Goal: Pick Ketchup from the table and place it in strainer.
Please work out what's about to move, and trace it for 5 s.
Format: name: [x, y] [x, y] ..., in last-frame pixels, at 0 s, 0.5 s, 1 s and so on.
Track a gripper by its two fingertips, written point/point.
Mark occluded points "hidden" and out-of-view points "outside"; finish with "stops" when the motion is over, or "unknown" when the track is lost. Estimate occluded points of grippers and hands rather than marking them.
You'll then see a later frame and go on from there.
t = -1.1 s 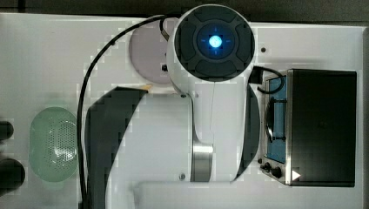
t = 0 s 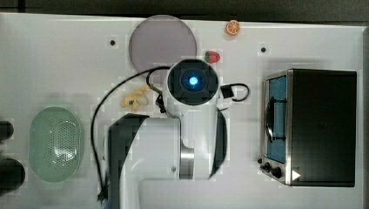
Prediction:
red ketchup bottle: hidden [177, 114] [177, 114] [177, 114] [178, 109] [172, 97] [139, 91] [85, 111] [57, 126] [55, 130] hidden
gripper: [198, 124]/[170, 109] [196, 124]/[169, 124] [195, 113]/[170, 115] [189, 125]/[167, 127] [185, 121]/[169, 123] [186, 113]/[166, 113] [144, 104]/[121, 104] [85, 134]/[62, 134] [56, 146]/[32, 144] [73, 143]/[45, 138] [100, 137]/[71, 126]

